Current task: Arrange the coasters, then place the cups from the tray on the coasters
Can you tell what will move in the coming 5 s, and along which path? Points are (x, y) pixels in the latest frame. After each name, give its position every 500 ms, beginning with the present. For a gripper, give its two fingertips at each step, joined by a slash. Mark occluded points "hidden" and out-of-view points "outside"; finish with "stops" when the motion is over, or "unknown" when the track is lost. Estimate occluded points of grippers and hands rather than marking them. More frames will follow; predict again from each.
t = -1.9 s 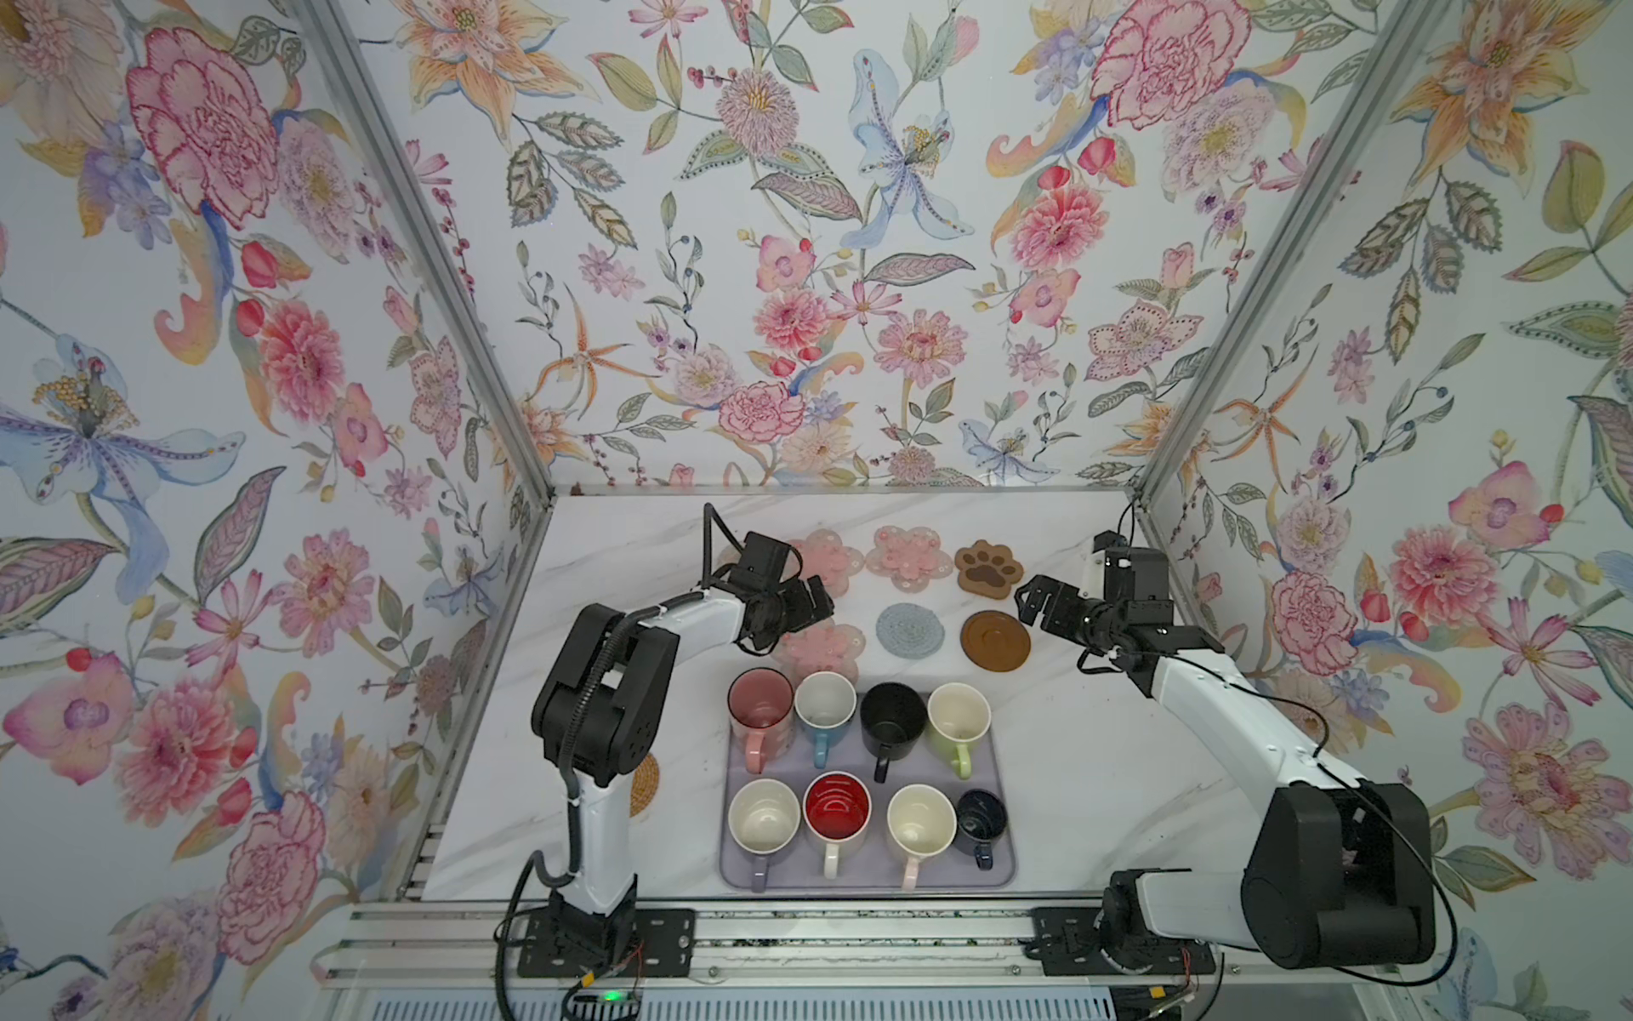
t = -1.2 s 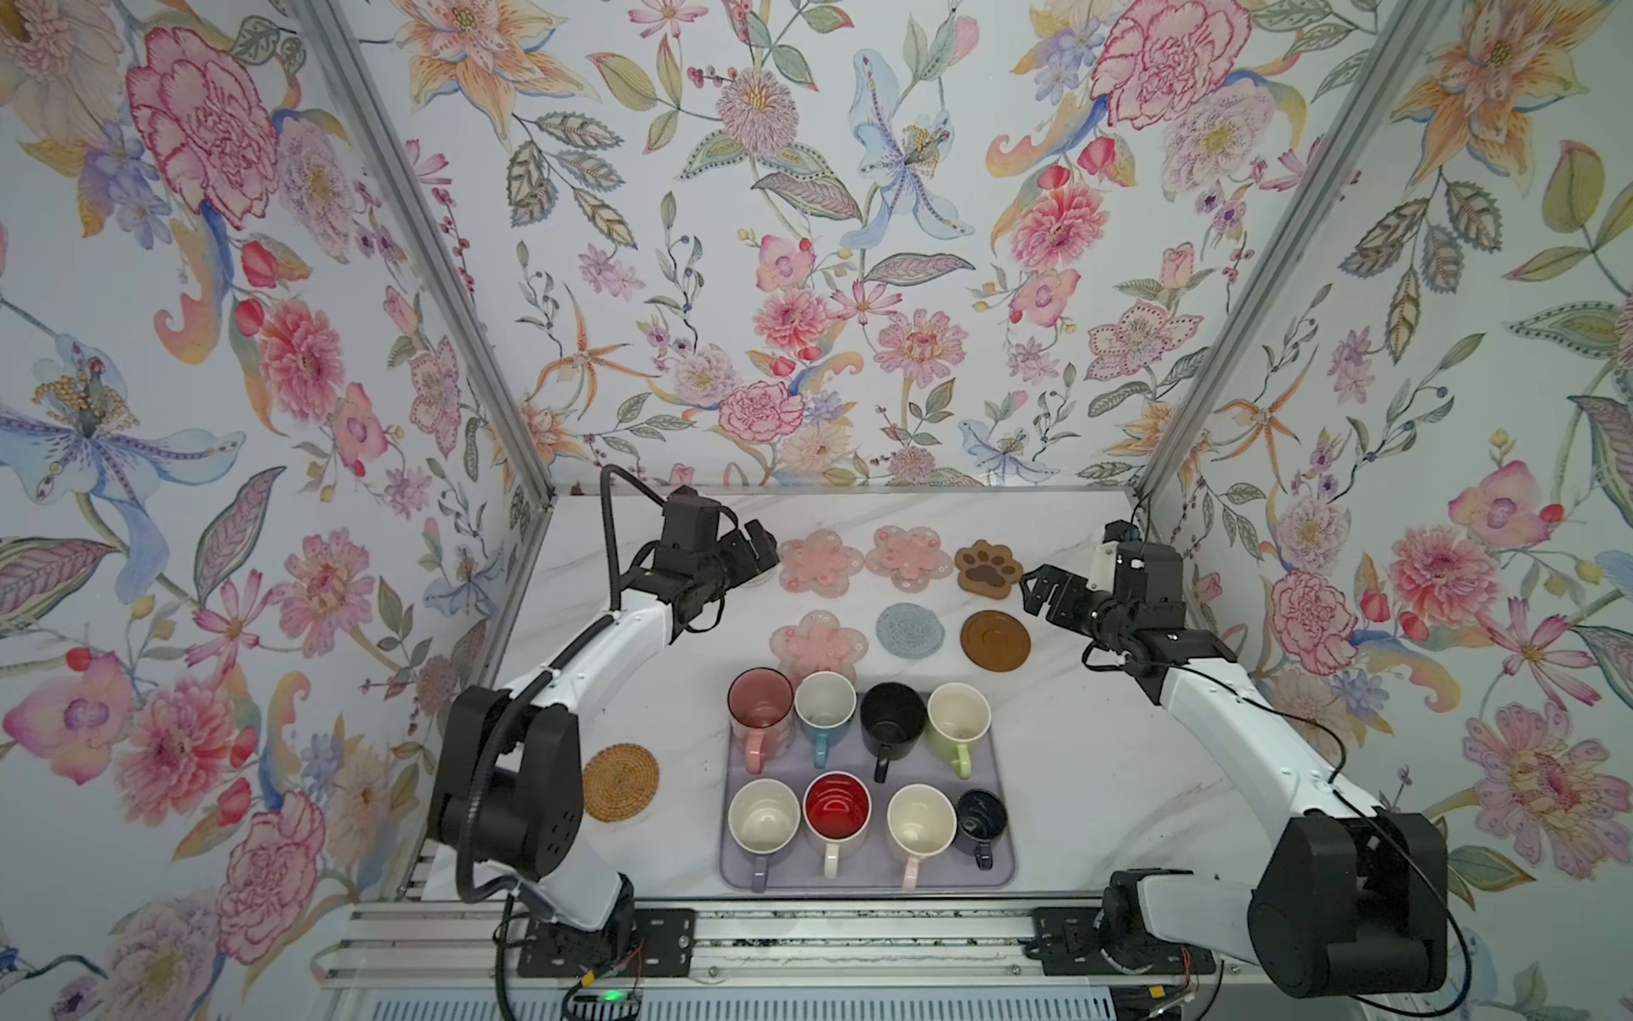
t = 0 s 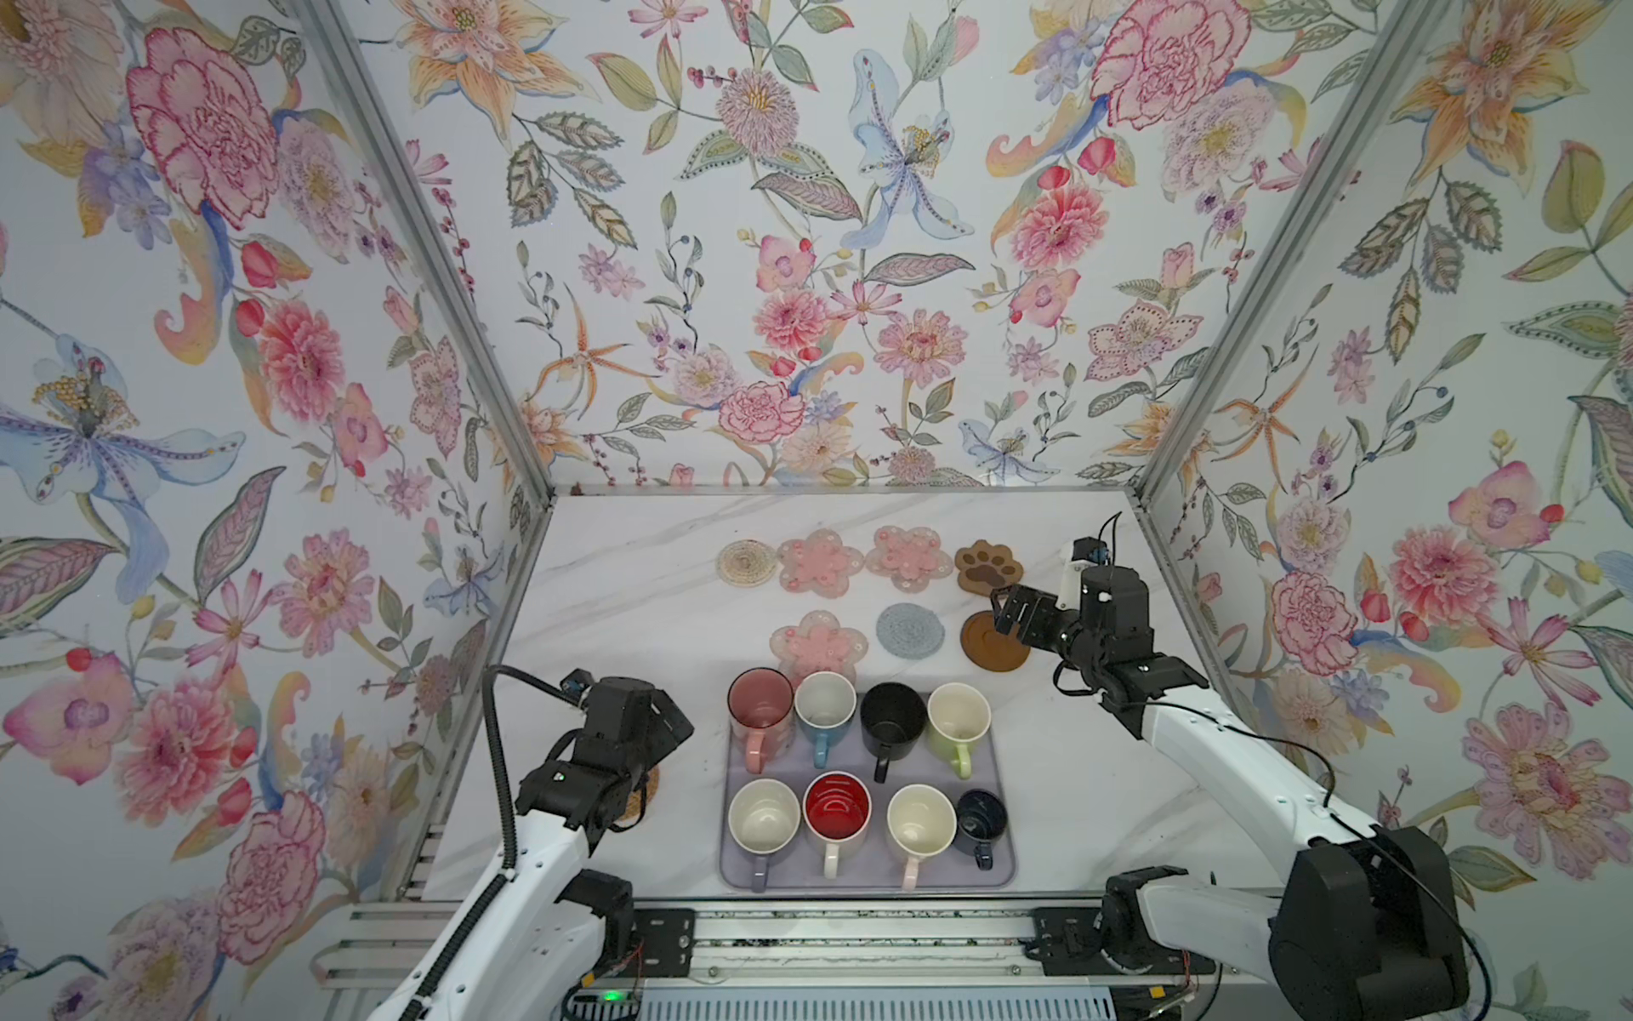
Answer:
round tan woven coaster: (620, 781) hidden hidden hidden hidden hidden hidden (737, 633) stops
left gripper: (663, 694)/(691, 733) (661, 715)/(689, 753) (666, 720)/(694, 756) (674, 697)/(702, 733) (704, 643)/(730, 676) (743, 597)/(766, 630) (758, 577)/(780, 611) (773, 556)/(793, 592) (728, 578)/(748, 624) (687, 622)/(708, 675) (681, 630)/(702, 682)
right gripper: (998, 590)/(995, 628) (1003, 592)/(998, 630) (1003, 597)/(998, 636) (1003, 597)/(998, 636) (1003, 600)/(995, 638) (1005, 602)/(998, 641) (1012, 600)/(1005, 639) (1018, 597)/(1013, 638) (1019, 605)/(1012, 646) (1020, 619)/(1010, 661) (1012, 663)/(1005, 708)

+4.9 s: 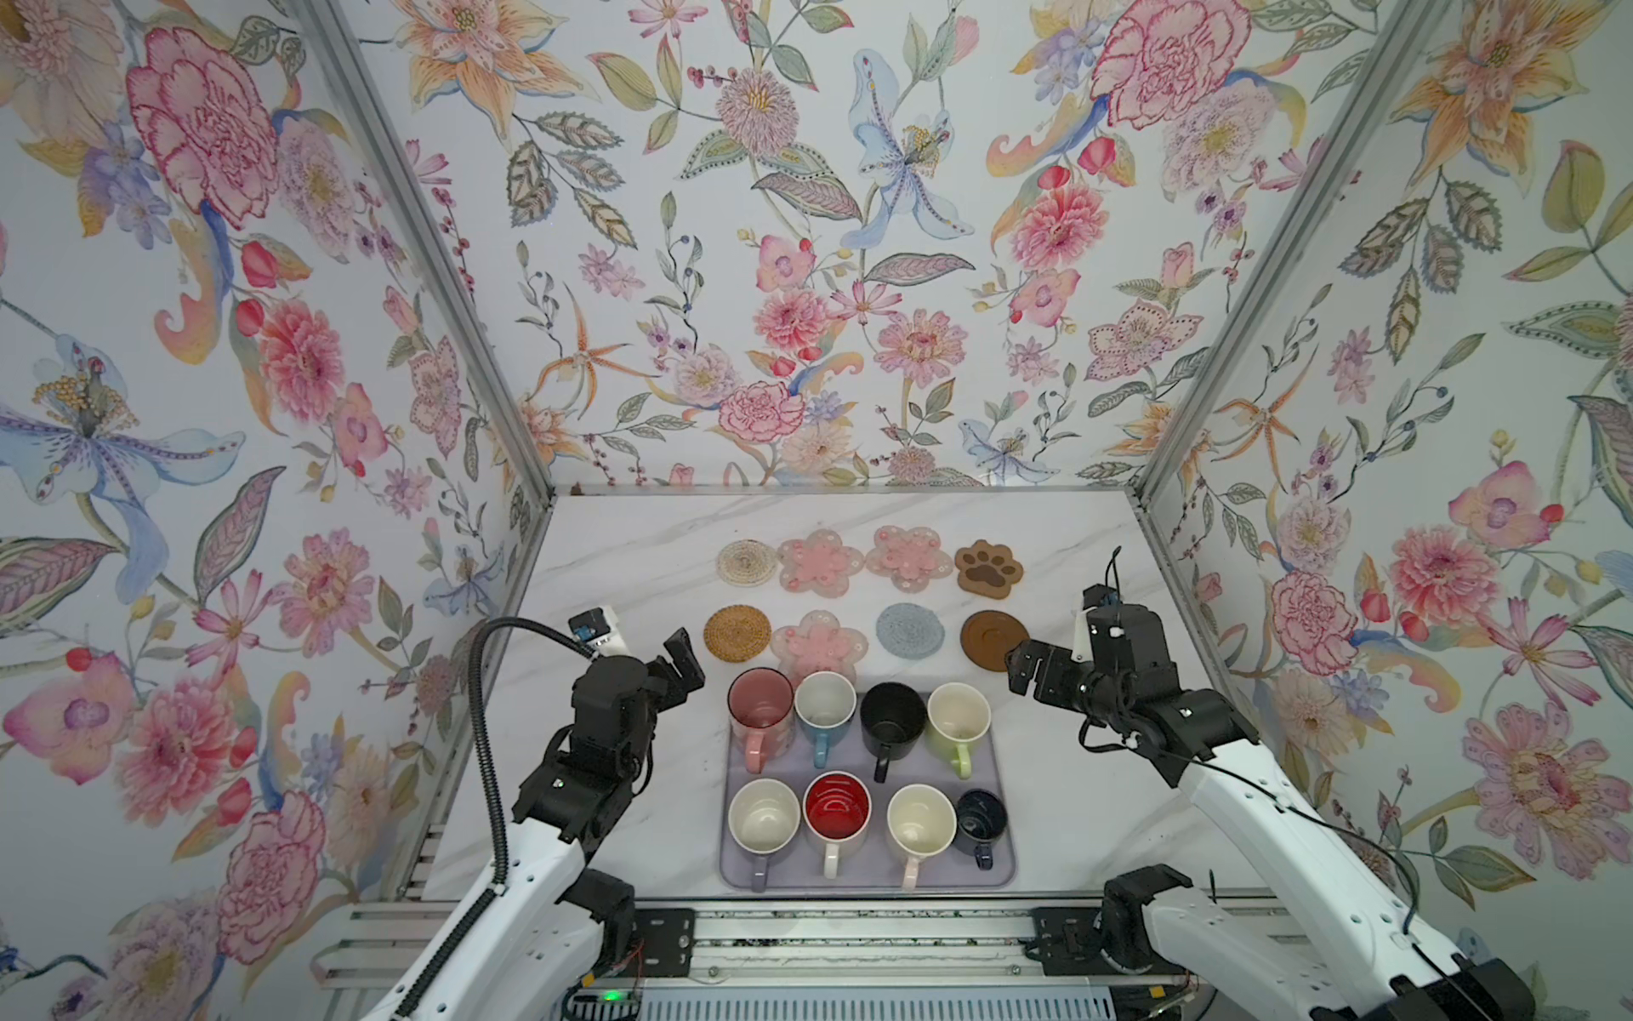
small dark blue mug: (980, 822) (980, 822) (980, 822) (978, 817) (977, 814) (975, 810) (985, 805) hidden hidden hidden (1000, 544)
left gripper: (681, 630)/(702, 682) (681, 630)/(702, 682) (670, 632)/(693, 685) (664, 635)/(689, 688) (663, 636)/(687, 689) (661, 638)/(684, 693) (659, 640)/(684, 696) (657, 642)/(682, 698) (655, 646)/(680, 702) (653, 652)/(678, 707) (651, 659)/(676, 712)
right gripper: (1018, 646)/(1008, 689) (990, 730)/(993, 784) (983, 785)/(982, 838) (974, 819)/(977, 866) (970, 831)/(979, 867) (970, 838)/(980, 853) (980, 836)/(990, 846) (1013, 782)/(1023, 794) (1029, 712)/(1039, 724) (1011, 636)/(1021, 647) (993, 559)/(1003, 569)

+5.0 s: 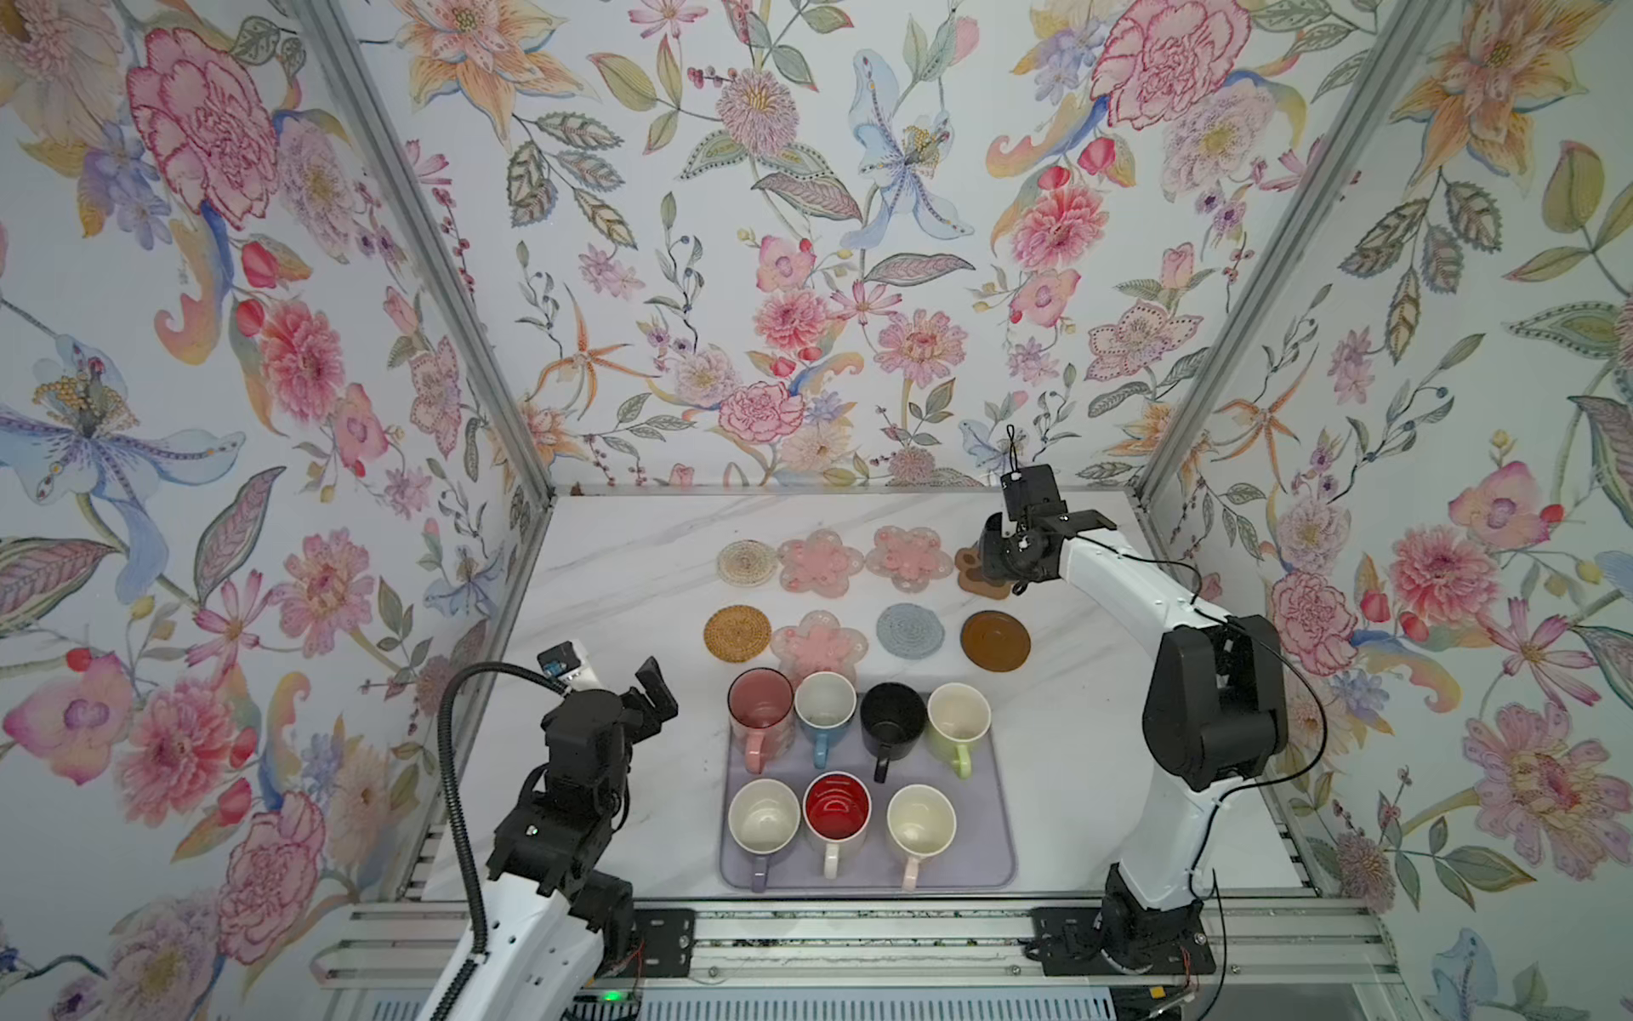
left gripper: (651, 659)/(676, 712) (651, 661)/(676, 713) (651, 663)/(676, 714) (651, 664)/(676, 715) (651, 664)/(676, 715) (651, 664)/(676, 715) (653, 657)/(678, 709) (669, 658)/(689, 711) (706, 699)/(716, 754) (748, 769)/(747, 827) (773, 822)/(769, 873)
right gripper: (993, 559)/(1003, 569) (991, 564)/(1002, 574) (990, 568)/(1000, 578) (990, 569)/(1000, 579) (988, 565)/(998, 581) (978, 547)/(983, 580) (1003, 552)/(998, 592) (1030, 562)/(1021, 601) (1035, 565)/(1027, 603) stops

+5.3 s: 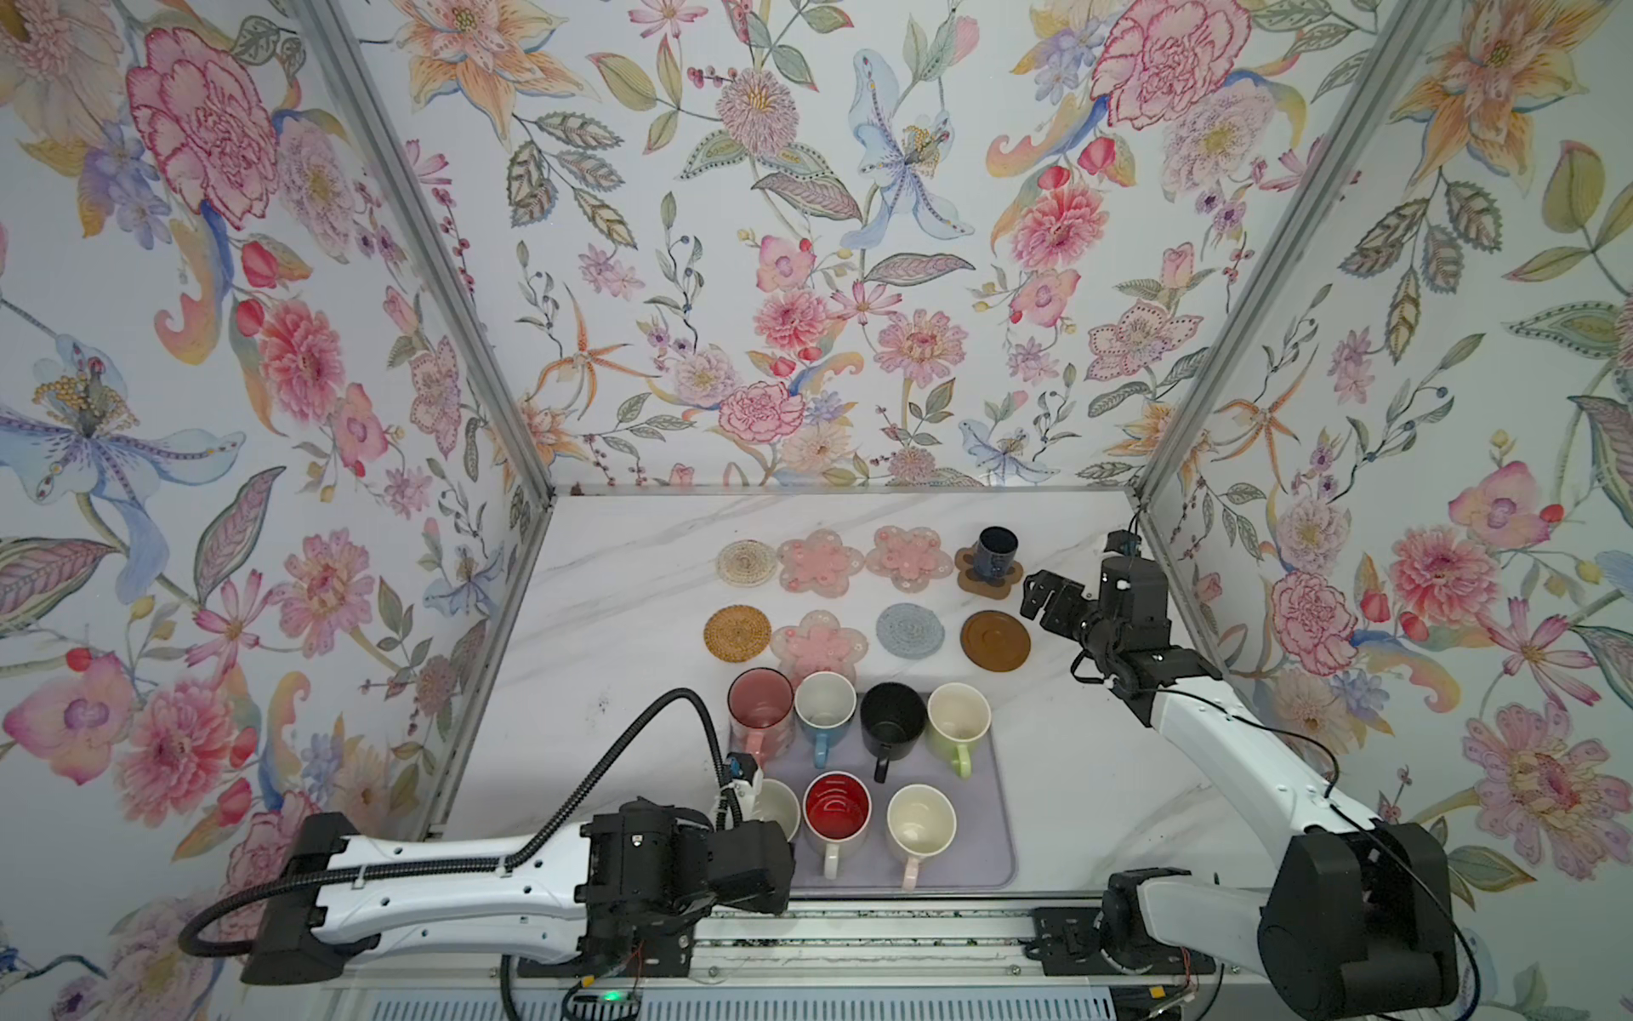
lavender mug with cream interior: (763, 822) (763, 822) (763, 821) (760, 818) (745, 811) (712, 796) (669, 750) (675, 648) (705, 553) (732, 531) (743, 539)
left gripper: (778, 845)/(776, 888) (772, 851)/(774, 885) (765, 857)/(772, 879) (758, 859)/(768, 870) (741, 853)/(752, 864) (707, 837)/(719, 847) (667, 786)/(680, 794) (675, 675)/(688, 681) (705, 576)/(717, 581) (727, 551)/(740, 556) (737, 556)/(750, 562)

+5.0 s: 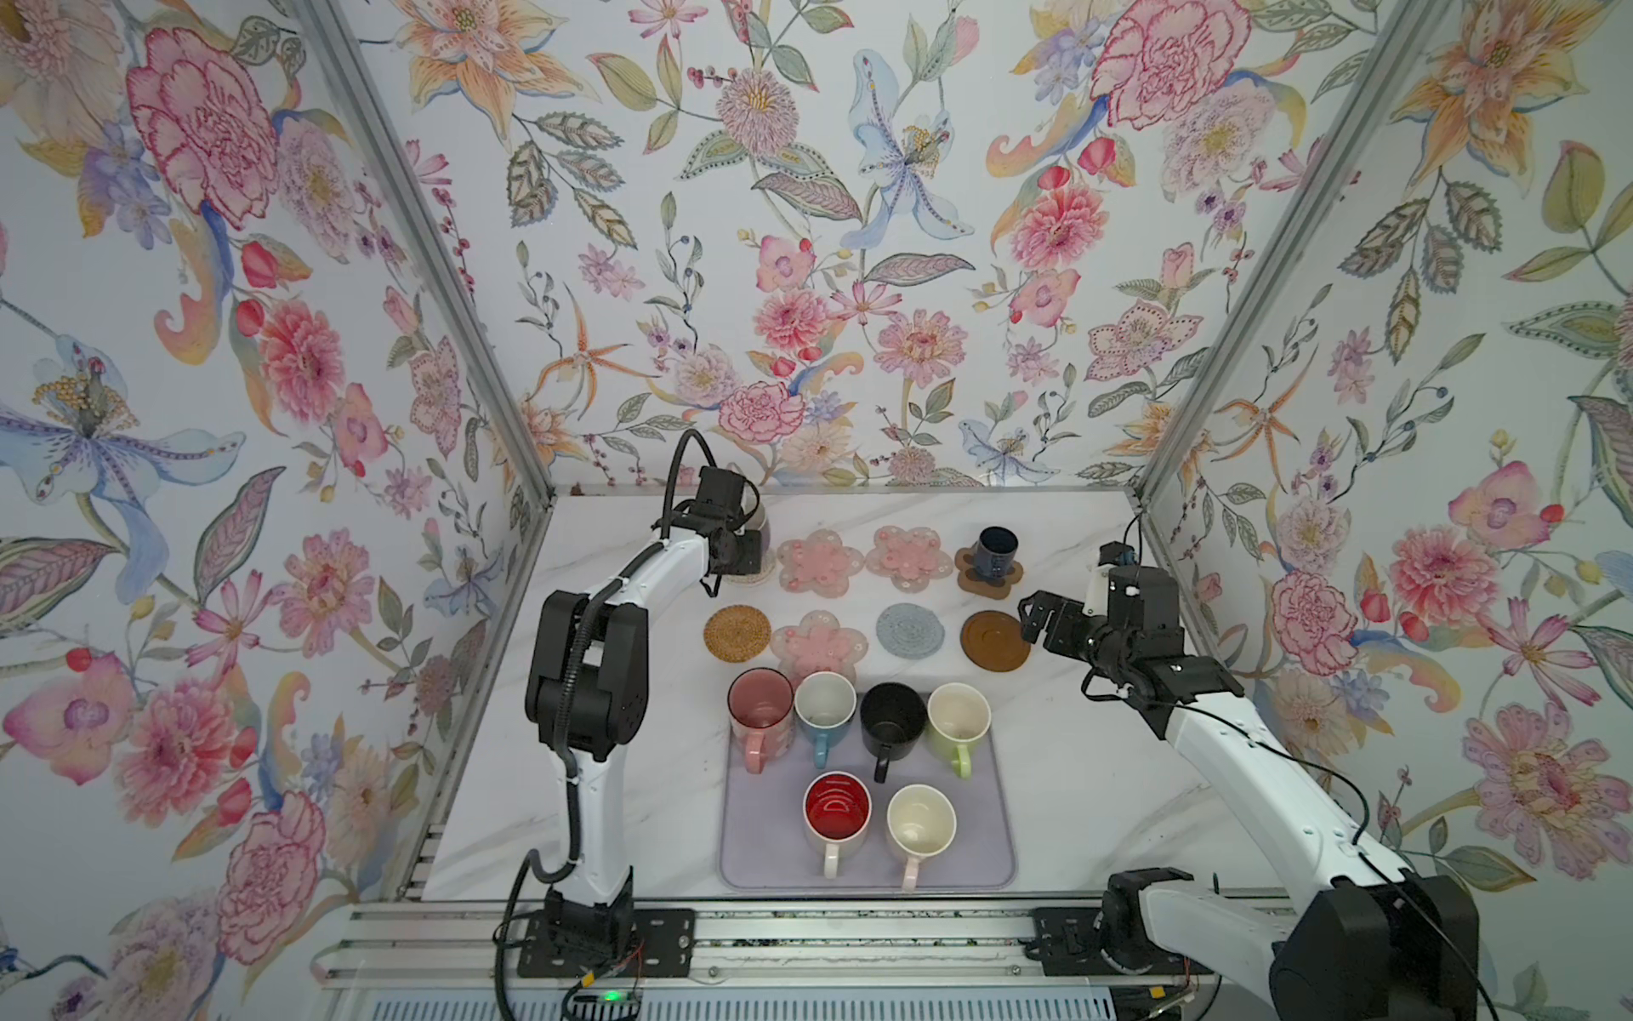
left gripper: (737, 556)/(750, 562) (738, 560)/(751, 565) (740, 562)/(753, 567) (745, 556)/(755, 568) (760, 541)/(763, 572) (731, 523)/(736, 570) (691, 589)/(704, 641) (670, 624)/(688, 678) stops
right gripper: (1026, 595)/(1021, 636) (1026, 596)/(1021, 637) (1026, 597)/(1021, 638) (1026, 597)/(1021, 638) (1026, 597)/(1021, 638) (1026, 597)/(1021, 638) (1012, 619)/(1009, 663) (986, 664)/(986, 712) (954, 721)/(959, 773) (952, 746)/(957, 787) (953, 753)/(963, 777)

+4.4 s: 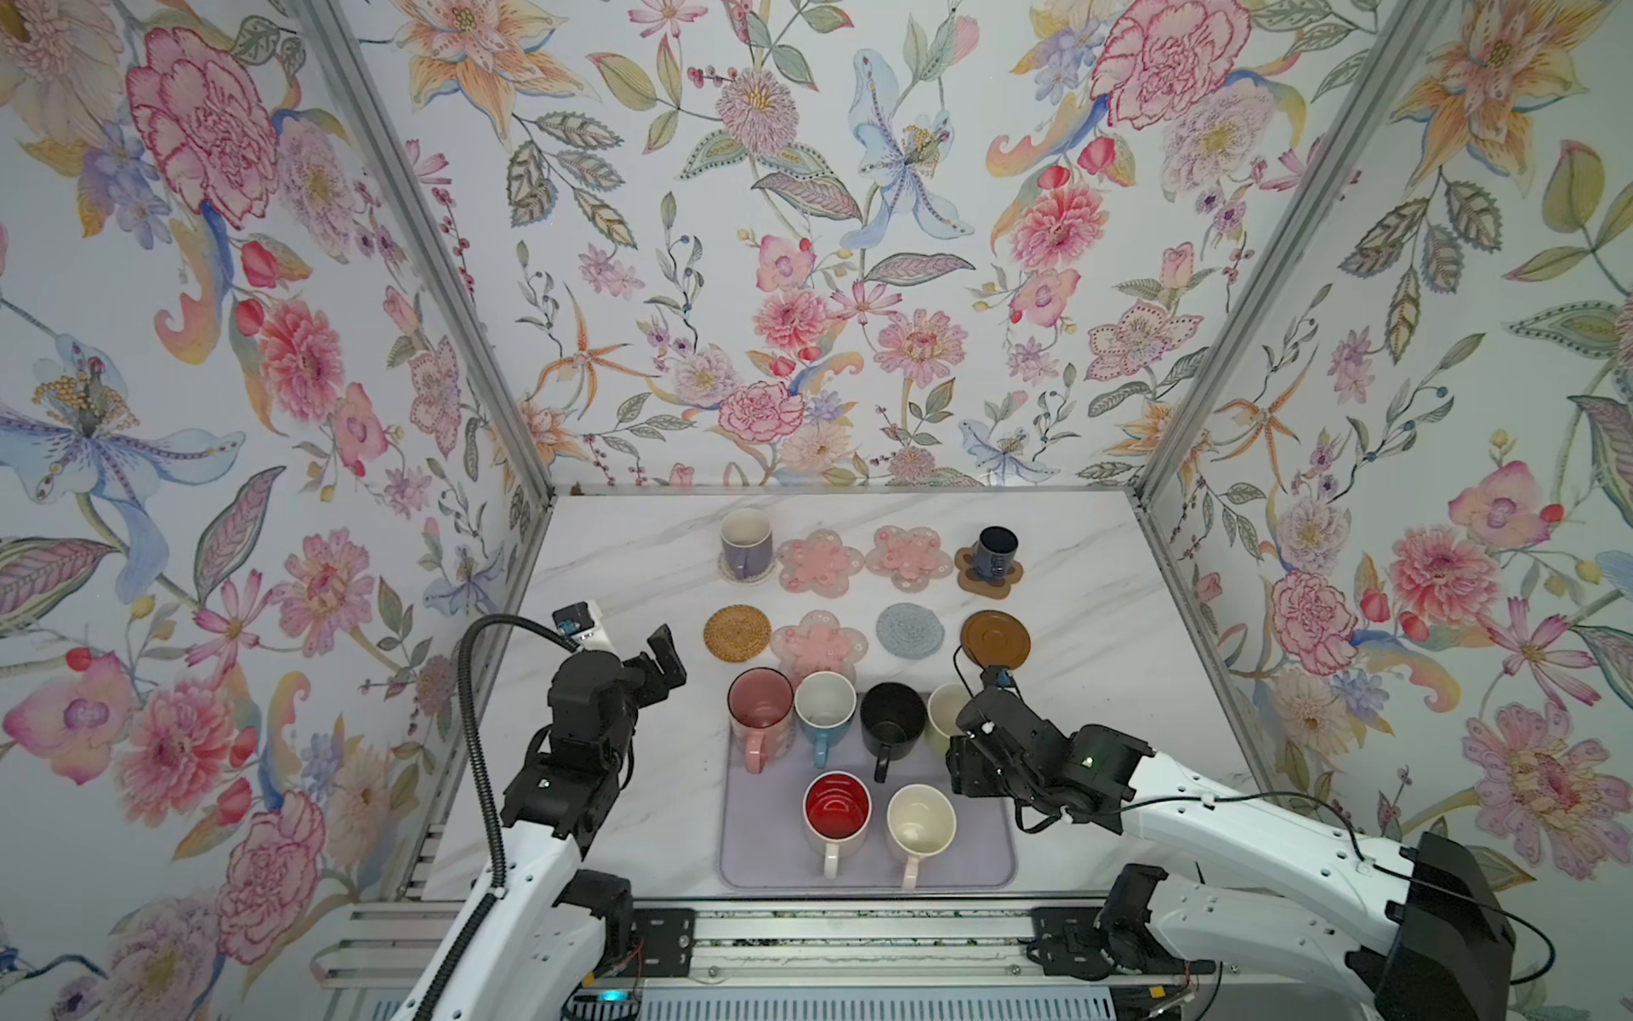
light green mug: (957, 720) (957, 720) (957, 720) (979, 701) (1022, 661) (1024, 631) (1014, 618) stops
right gripper: (952, 745)/(957, 789) (953, 752)/(962, 779) (954, 758)/(967, 768) (976, 738)/(986, 748) (1017, 695)/(1028, 705) (1018, 661)/(1028, 672) (1009, 645)/(1019, 658) (1002, 643)/(1012, 655) stops

